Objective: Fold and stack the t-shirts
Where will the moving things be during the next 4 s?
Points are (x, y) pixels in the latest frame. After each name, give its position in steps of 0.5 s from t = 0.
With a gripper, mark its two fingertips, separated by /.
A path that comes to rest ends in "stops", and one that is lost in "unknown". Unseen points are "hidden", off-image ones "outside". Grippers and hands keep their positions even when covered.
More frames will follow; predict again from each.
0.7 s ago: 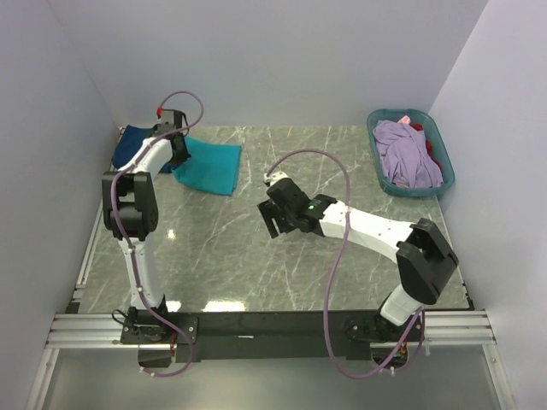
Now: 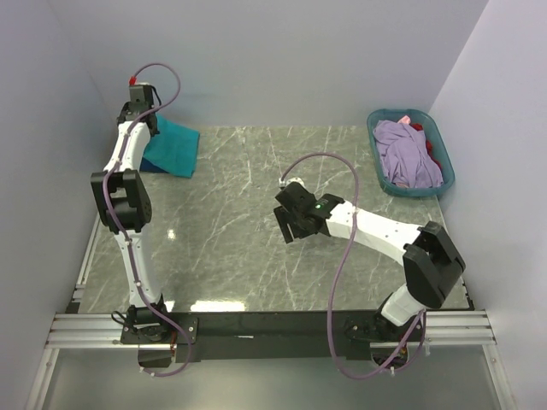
folded teal t-shirt: (169, 147) (158, 144) (142, 147) (137, 148) stops
robot's left gripper: (143, 134)/(144, 134) (129, 128)/(130, 128) (115, 135)/(116, 135) (106, 146)/(131, 139) (93, 122)/(119, 110) (131, 132)/(157, 121) (150, 154)/(181, 143) (78, 220)/(105, 197) (90, 220)/(114, 197)
robot's right gripper: (290, 235)/(310, 227) (291, 235)/(310, 227) (291, 236)/(310, 228) (291, 237)/(310, 228) (291, 236)/(310, 228) (299, 222)/(320, 217) (355, 179)/(385, 186) (383, 192)/(414, 202) (382, 191)/(412, 200)

